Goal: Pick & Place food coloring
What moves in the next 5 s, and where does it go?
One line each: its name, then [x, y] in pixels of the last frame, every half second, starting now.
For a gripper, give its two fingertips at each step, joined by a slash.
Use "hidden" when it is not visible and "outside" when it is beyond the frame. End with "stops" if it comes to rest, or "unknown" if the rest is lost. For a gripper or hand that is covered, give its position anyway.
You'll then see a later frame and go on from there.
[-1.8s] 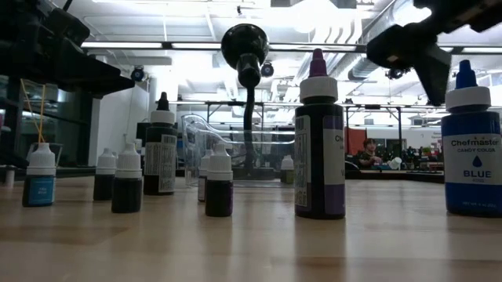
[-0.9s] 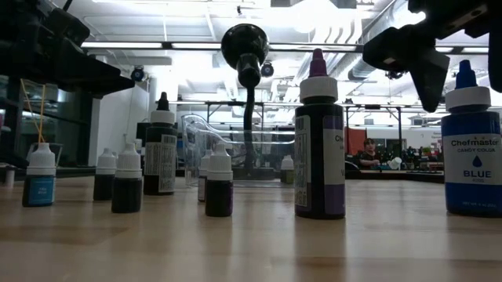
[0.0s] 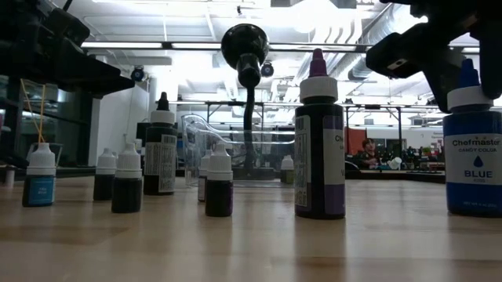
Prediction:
large blue food coloring bottle: [474, 144] [458, 128] [376, 66] [290, 27] [250, 77] [251, 124] [261, 128] [261, 139] [267, 148] [272, 154] [274, 154]
robot's right gripper: [488, 100]/[450, 112] [469, 91]/[442, 102] outside/[380, 14] outside/[290, 7] [238, 66]/[243, 70] [244, 108]/[250, 109] [256, 112]/[264, 114] [253, 122]/[262, 123] [252, 141]/[261, 141] [266, 139]/[274, 139] [264, 139]/[275, 139]

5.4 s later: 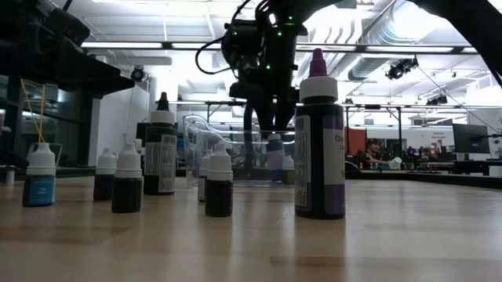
small purple dropper bottle: [219, 182] [219, 182] [219, 182] [219, 182] [219, 182] [219, 182] [219, 182] [219, 182] [219, 182] [219, 182] [219, 170]
robot's right gripper: [265, 138]/[276, 137] [272, 130]/[282, 129] [288, 88]/[298, 87] [319, 16]/[325, 21] outside/[314, 6] outside/[247, 16] [220, 75]/[214, 89] [241, 125]/[228, 133] [222, 154]/[215, 156] [221, 171]/[215, 171] [219, 171]/[217, 171]

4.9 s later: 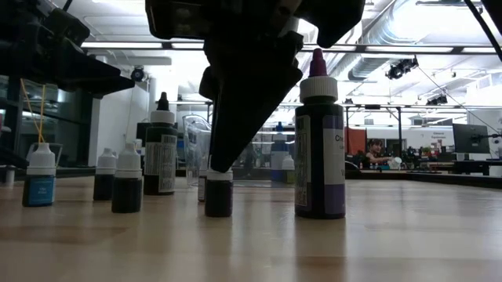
small purple dropper bottle: [219, 182] [221, 92] [214, 19] [231, 62] [259, 77] [267, 71] [274, 84] [281, 100] [287, 118] [292, 150] [296, 160]
robot's right gripper: [219, 171]/[217, 171] [220, 89]/[218, 93] [213, 6]/[214, 10] [228, 62]/[231, 64] [257, 76]/[260, 76] [264, 69]/[267, 69] [276, 50]/[279, 51] [299, 63]/[302, 65] [282, 111]/[285, 113] [290, 142]/[293, 143] [290, 152]/[293, 153]

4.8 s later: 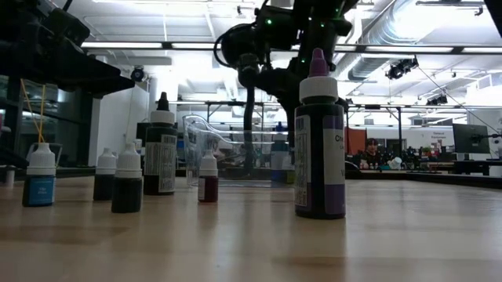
small purple dropper bottle: [296, 157] [296, 164] [286, 169] stops
robot's right gripper: [293, 147]/[296, 148] [287, 152]/[291, 153] [284, 162]/[288, 163] [285, 162]/[289, 163] [283, 162]/[291, 163] [281, 153]/[290, 155] [276, 103]/[283, 107] [265, 16]/[271, 27] outside outside [220, 84]/[215, 91]

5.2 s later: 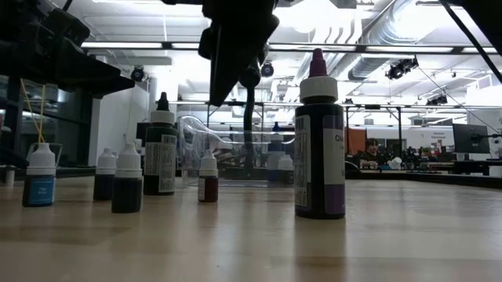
small red dropper bottle: [208, 177] [208, 177] [208, 177] [208, 177] [208, 177] [208, 177] [208, 177] [208, 177] [206, 98] [214, 31] [235, 49]
robot's right gripper: [221, 97]/[216, 103] [216, 145]/[212, 146] [207, 150]/[206, 152] [210, 175]/[209, 175] [204, 167]/[204, 167] [208, 166]/[207, 167] [211, 167]/[210, 168] [211, 168]/[210, 168] [208, 94]/[208, 97] [213, 7]/[214, 13] [234, 38]/[237, 41]

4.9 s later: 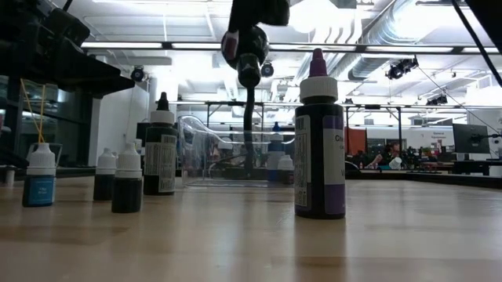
small red dropper bottle: [231, 42] [260, 101] [268, 129] [275, 152] [274, 152] [273, 151] [276, 153] [282, 158] [285, 162] [285, 167] [285, 170]
robot's right gripper: [233, 31]/[235, 35] [259, 96]/[262, 97] [267, 136]/[270, 136] [273, 147]/[276, 147] [272, 147]/[275, 147] [272, 146]/[276, 146] [274, 153]/[278, 153] [283, 152]/[287, 152] [284, 153]/[287, 153] [283, 153]/[288, 153] [277, 123]/[281, 124]

